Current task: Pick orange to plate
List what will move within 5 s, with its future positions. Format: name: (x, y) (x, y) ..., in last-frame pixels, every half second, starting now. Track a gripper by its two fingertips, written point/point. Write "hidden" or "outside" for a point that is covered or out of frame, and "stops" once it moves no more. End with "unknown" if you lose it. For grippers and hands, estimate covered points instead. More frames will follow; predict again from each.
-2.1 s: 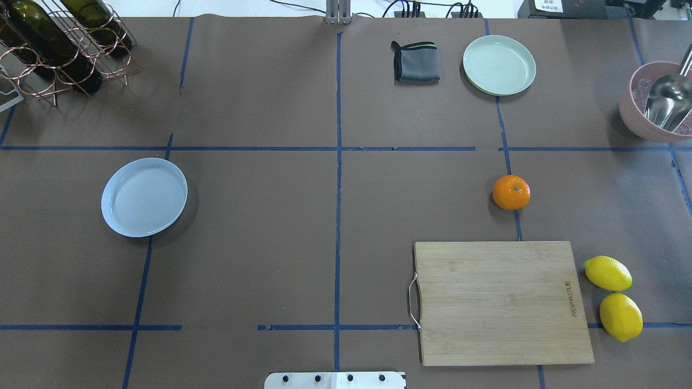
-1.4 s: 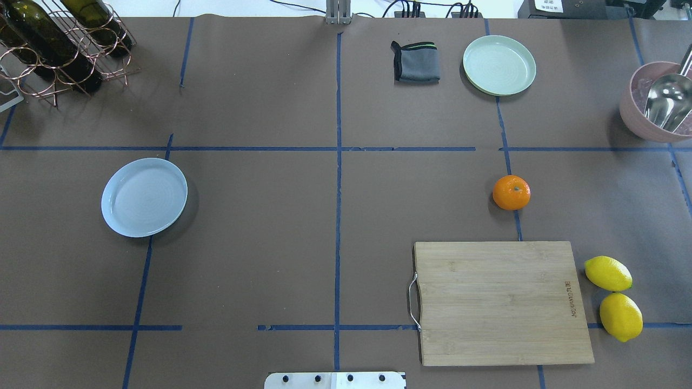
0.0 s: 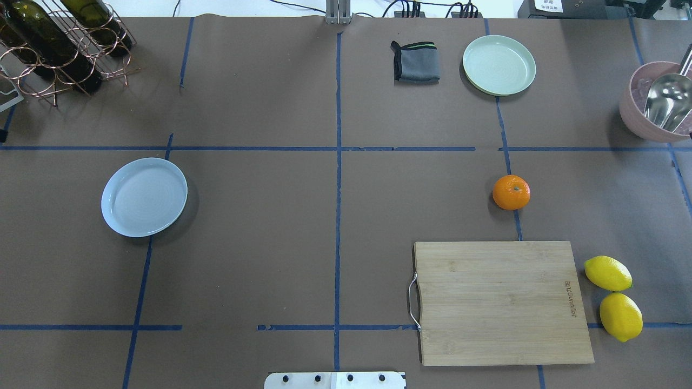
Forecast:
light blue plate: (144, 197) (144, 197) (144, 197) (144, 197) (144, 197) (156, 198) (192, 182) (268, 177) (330, 182) (337, 197) (337, 198)
robot's left gripper: outside/(11, 139) (52, 166)/(74, 168) (81, 189)/(101, 190) (95, 194)/(110, 195) (105, 193)/(114, 194) (118, 190)/(118, 190) (166, 171)/(166, 171) (255, 164)/(256, 164) (293, 179)/(294, 179) (297, 191)/(298, 191) (280, 184)/(308, 185)

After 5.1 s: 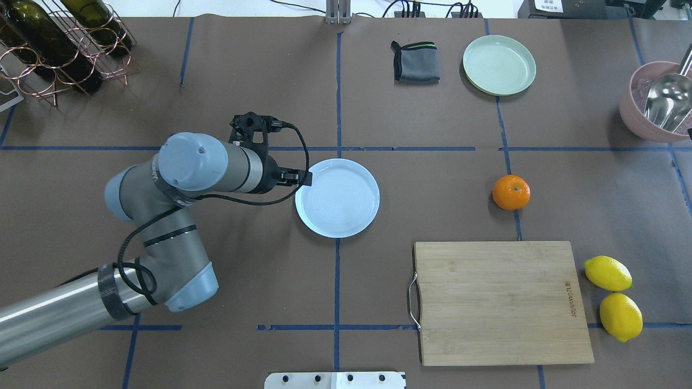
orange: (511, 192) (511, 192) (511, 192) (511, 192) (511, 192) (511, 192) (511, 192) (512, 192) (511, 191) (484, 180) hidden
robot's left gripper: (274, 179)/(305, 181) (172, 136)/(209, 148) outside/(23, 127) outside outside stops
robot's right gripper: outside (655, 122)/outside (596, 131)/(632, 117) (538, 138)/(577, 127) (504, 169)/(544, 160) (496, 187)/(536, 178) (496, 193)/(536, 184) (497, 197)/(536, 188) (495, 199)/(533, 190) (468, 186)/(501, 179) (379, 163)/(413, 162)

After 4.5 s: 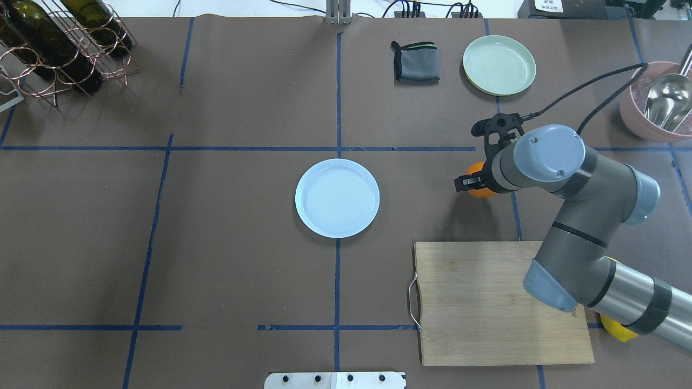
orange: (483, 179) hidden hidden hidden (337, 188) stops
robot's right gripper: (467, 186)/(499, 179) (376, 164)/(411, 162) (325, 177)/(358, 176) (325, 189)/(356, 188) (316, 186)/(354, 184) (350, 147)/(390, 141) (488, 112)/(527, 96) (645, 130)/(680, 111) outside outside outside

